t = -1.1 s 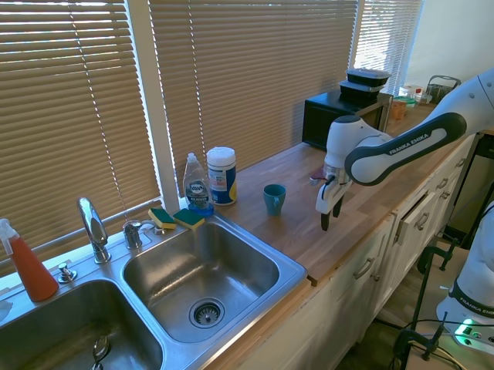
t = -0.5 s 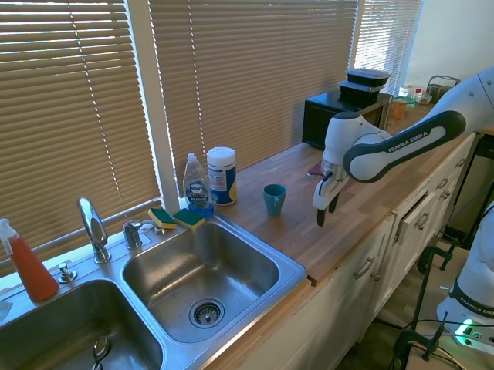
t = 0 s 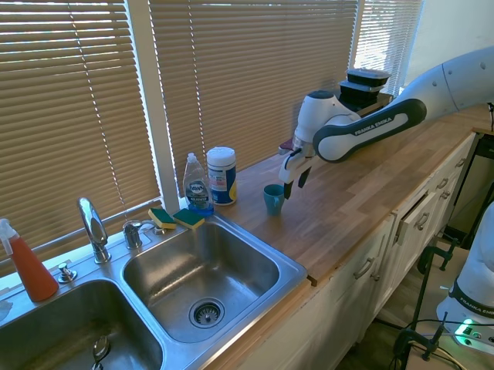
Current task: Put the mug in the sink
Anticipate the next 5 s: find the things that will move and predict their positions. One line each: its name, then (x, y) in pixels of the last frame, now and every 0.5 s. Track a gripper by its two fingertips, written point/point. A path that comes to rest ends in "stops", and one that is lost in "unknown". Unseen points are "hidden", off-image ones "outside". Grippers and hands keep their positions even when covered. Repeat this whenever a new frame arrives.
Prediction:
teal mug: (274, 200) (274, 200) (274, 200) (274, 200) (272, 200) (270, 200) (266, 197) (255, 196) (232, 219) (216, 251) (217, 269)
gripper: (302, 190)/(289, 201) (278, 187)/(263, 197) (268, 201)/(253, 211) (267, 205)/(253, 214) (265, 206)/(256, 211) (262, 207)/(260, 209) (260, 202)/(260, 202) (244, 206)/(244, 206) (223, 226)/(222, 227) (208, 266)/(208, 266) (210, 288)/(210, 289)

